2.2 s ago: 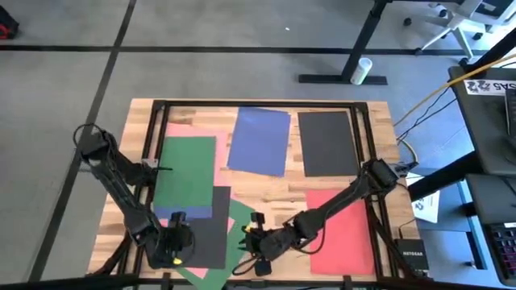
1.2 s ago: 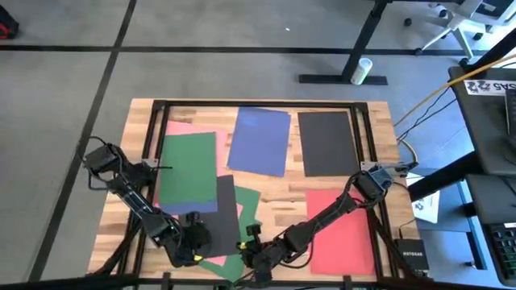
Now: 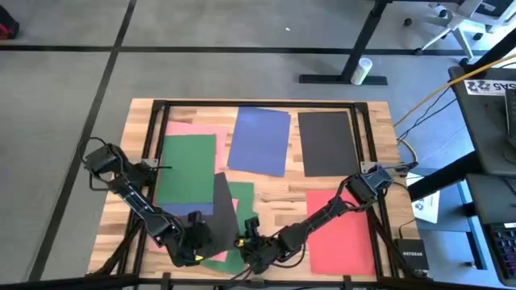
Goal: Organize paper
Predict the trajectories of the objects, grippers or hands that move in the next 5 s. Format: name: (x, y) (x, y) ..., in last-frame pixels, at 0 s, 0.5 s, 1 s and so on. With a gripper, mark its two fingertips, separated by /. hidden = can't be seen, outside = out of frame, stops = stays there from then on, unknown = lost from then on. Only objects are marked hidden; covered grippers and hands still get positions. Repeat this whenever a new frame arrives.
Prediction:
right gripper: (234, 241)/(236, 248) (231, 243)/(235, 250) (232, 244)/(235, 250) (233, 245)/(236, 250) (231, 242)/(234, 247) (230, 239)/(232, 244) (229, 241)/(232, 238) (230, 243)/(231, 236) (231, 246)/(231, 236) (229, 241)/(230, 234) (227, 235)/(230, 232)

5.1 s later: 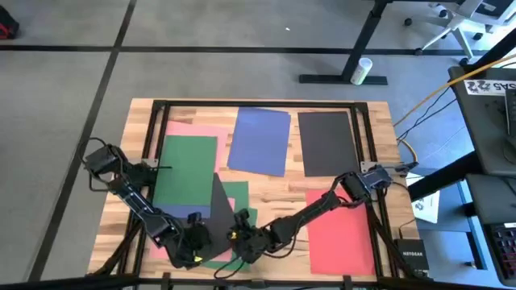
black paper sheet: (201, 217) (201, 217) (201, 217) (200, 218) (200, 218) (208, 226) (218, 226) (229, 221) (243, 215) (257, 212) (272, 210)
left gripper: (203, 256)/(202, 258) (203, 256)/(202, 258) (203, 256)/(202, 258) (201, 257)/(199, 259) (198, 259)/(197, 260) (195, 264)/(193, 265) (193, 265)/(192, 267) stops
right gripper: (227, 234)/(230, 231) (225, 233)/(228, 231) (223, 231)/(226, 231) (223, 232)/(225, 232) (223, 233)/(225, 233) (231, 240)/(232, 239) (244, 238)/(245, 237) (254, 226)/(255, 225) (263, 214)/(265, 212) (276, 207)/(277, 205) (289, 201)/(290, 200)

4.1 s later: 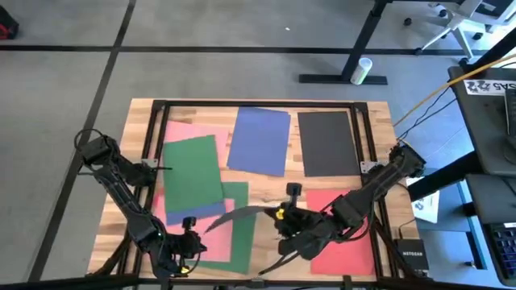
black paper sheet: (246, 214) (260, 212) (275, 209) (289, 203) (301, 182) (314, 162) (322, 148) (324, 144) stops
right gripper: (265, 211)/(267, 209) (278, 206)/(280, 204) (291, 200)/(293, 199) (301, 191)/(303, 190) (301, 169)/(302, 167) (300, 147)/(302, 145) (303, 131)/(304, 129) (303, 122)/(304, 120) (300, 117)/(303, 116) (298, 115)/(302, 114) (293, 113)/(299, 112)

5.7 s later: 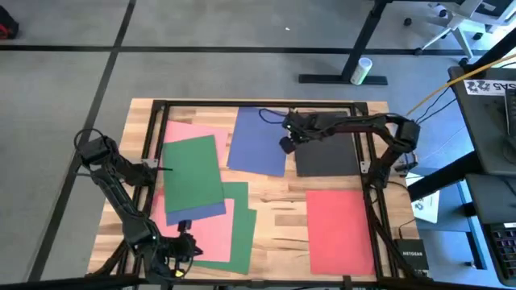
left gripper: (185, 270)/(183, 271) (183, 271)/(182, 272) (182, 271)/(181, 273) (182, 271)/(181, 273) (182, 271)/(181, 273) (182, 271)/(181, 273) (183, 271)/(181, 273) (196, 270)/(194, 271) (211, 253)/(209, 255) (224, 227)/(223, 230) (228, 203)/(227, 205)
right gripper: (289, 110)/(295, 110) (287, 111)/(292, 111) (287, 111)/(291, 111) (288, 110)/(292, 111) (289, 110)/(293, 111) (291, 110)/(295, 111) (286, 110)/(290, 111) (282, 110)/(286, 110) (281, 124)/(285, 123) (280, 147)/(284, 145) (280, 160)/(283, 158)

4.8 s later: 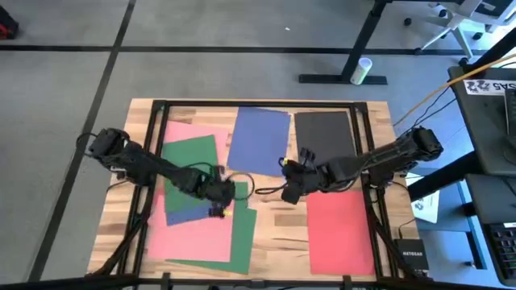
green paper sheet: (192, 172) (191, 175) (191, 180) (194, 183) stops
blue paper sheet: (193, 184) (192, 187) (192, 192) (194, 195) stops
pink paper sheet: (192, 229) (191, 231) (188, 236) (188, 240) stops
green paper sheet: (207, 213) (206, 216) (204, 221) (205, 225) stops
green paper sheet: (210, 234) (209, 238) (207, 243) stops
left gripper: (232, 212)/(231, 214) (224, 203)/(223, 205) (221, 212)/(220, 214) (221, 217)/(220, 219) (223, 218)/(223, 221) (223, 218)/(223, 221) (223, 218)/(223, 221) (219, 225)/(219, 227) (209, 229)/(208, 231) (198, 231)/(196, 233) (193, 229)/(191, 232)
right gripper: (280, 160)/(283, 158) (280, 161)/(283, 158) (271, 147)/(275, 145) (252, 128)/(256, 125) (235, 136)/(239, 126) (232, 139)/(237, 124) (231, 140)/(236, 125) (231, 160)/(234, 144) (242, 171)/(243, 155) (252, 181)/(251, 167) (248, 201)/(249, 190)

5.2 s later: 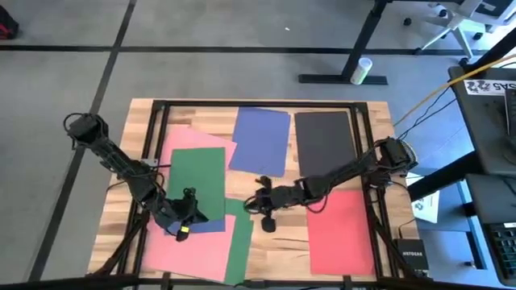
right gripper: (246, 209)/(248, 199) (232, 219)/(231, 208) (223, 225)/(220, 213) (221, 223)/(218, 210) (220, 222)/(218, 209) (220, 222)/(217, 211) stops

